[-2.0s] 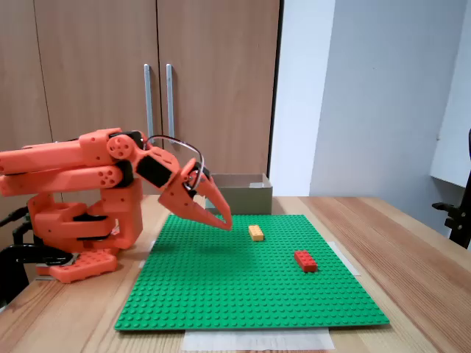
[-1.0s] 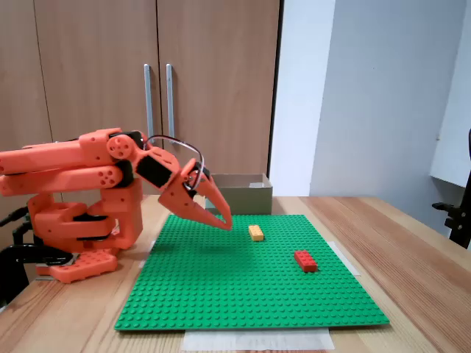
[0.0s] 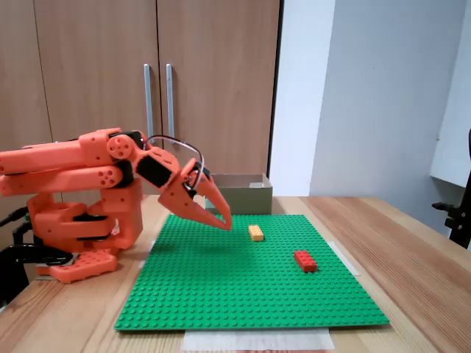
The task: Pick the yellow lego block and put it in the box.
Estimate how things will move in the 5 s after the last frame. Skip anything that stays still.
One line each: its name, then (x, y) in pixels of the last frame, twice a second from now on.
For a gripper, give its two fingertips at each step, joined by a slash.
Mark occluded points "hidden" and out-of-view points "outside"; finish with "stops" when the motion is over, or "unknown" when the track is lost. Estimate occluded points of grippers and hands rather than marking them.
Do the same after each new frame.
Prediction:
gripper: (226, 240)/(226, 240) (226, 240)/(226, 240) (226, 240)/(226, 240) (226, 240)/(226, 240) (226, 240)/(226, 240) (226, 240)/(226, 240) (223, 243)/(223, 243) (215, 246)/(217, 245) (222, 241)/(225, 240) (235, 228)/(240, 226) (238, 228)/(258, 225)

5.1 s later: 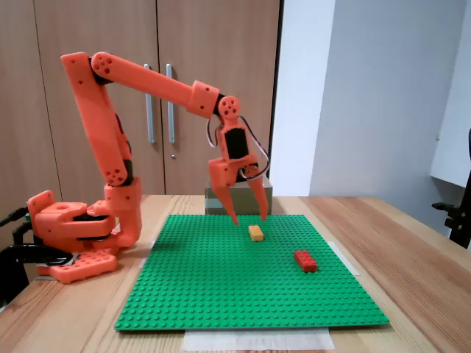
yellow lego block: (255, 233) (255, 233) (257, 233) (258, 233) (258, 233) (256, 233) (255, 230) (255, 218) (251, 203) (249, 193) (243, 179)
gripper: (240, 228)/(262, 225) (240, 230)/(266, 230) (247, 237)/(273, 236) (253, 238)/(277, 236) (247, 237)/(272, 237) (245, 237)/(263, 237) (250, 237)/(258, 236) (258, 213)/(266, 211) (248, 207)/(256, 205) (243, 195)/(250, 191) (236, 180)/(242, 176)

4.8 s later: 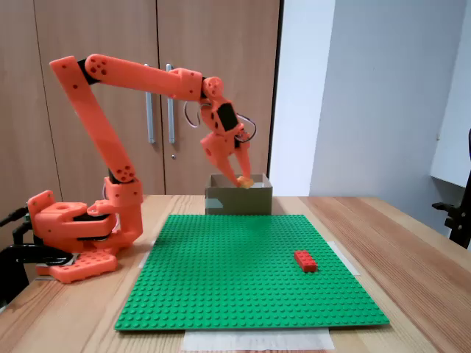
yellow lego block: (245, 182) (240, 174) (238, 173) (240, 180) hidden hidden hidden hidden hidden hidden hidden
gripper: (240, 185)/(245, 181) (231, 171)/(236, 167) (233, 175)/(237, 172) (235, 189)/(239, 186) (235, 194)/(239, 190) (231, 198)/(235, 194) (231, 197)/(234, 194) (237, 198)/(241, 194) (234, 200)/(245, 191) (238, 174)/(240, 172) (241, 160)/(241, 160)

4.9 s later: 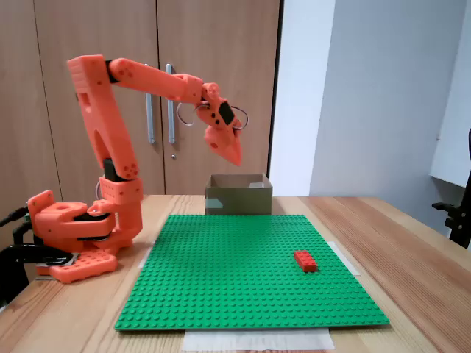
gripper: (239, 163)/(239, 163) (243, 143)/(243, 143) (271, 122)/(271, 122) (297, 130)/(297, 130) (292, 142)/(292, 142) (284, 166)/(284, 166) (263, 195)/(263, 195) (237, 218)/(237, 218) (231, 230)/(231, 230) (226, 239)/(226, 239) (226, 239)/(226, 239)

